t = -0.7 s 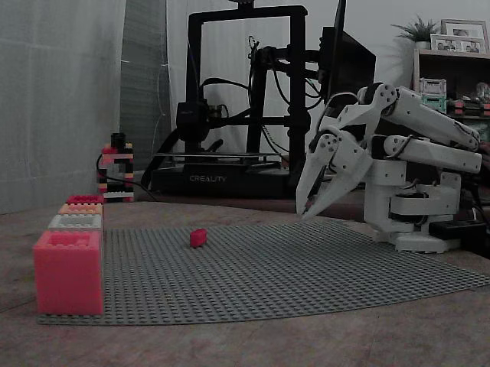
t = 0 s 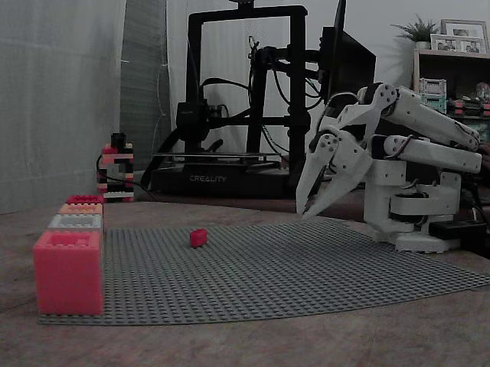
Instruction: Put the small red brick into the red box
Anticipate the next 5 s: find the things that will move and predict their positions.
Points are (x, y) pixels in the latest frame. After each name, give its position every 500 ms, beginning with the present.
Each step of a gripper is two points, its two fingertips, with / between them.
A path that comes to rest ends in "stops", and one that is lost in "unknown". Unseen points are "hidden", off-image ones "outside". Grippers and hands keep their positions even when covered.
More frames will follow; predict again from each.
small red brick: (198, 238) (198, 238) (198, 238) (198, 238) (198, 238) (198, 238) (171, 221) (136, 199) (101, 177) (88, 192) hidden
white robot gripper: (299, 214)/(303, 219) (291, 210)/(296, 215) (283, 206)/(289, 211) (259, 211)/(269, 216) (224, 222)/(242, 228) (189, 233)/(215, 239) (157, 217)/(179, 226) (126, 195)/(141, 206) (96, 173)/(103, 186) (84, 182)/(96, 191) (121, 189)/(133, 196)

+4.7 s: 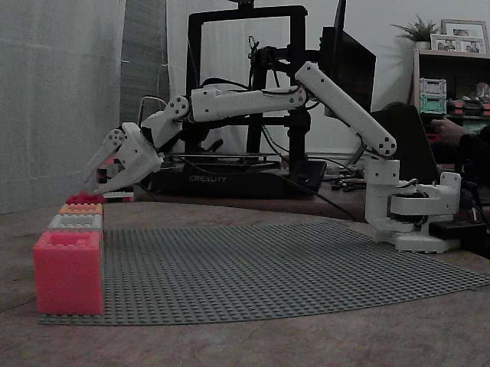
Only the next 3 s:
white robot gripper: (79, 186)/(93, 193) (149, 191)/(160, 198) (219, 197)/(227, 203) (289, 203)/(294, 208) (292, 207)/(297, 212) (295, 211)/(299, 216) (297, 213)/(301, 219)

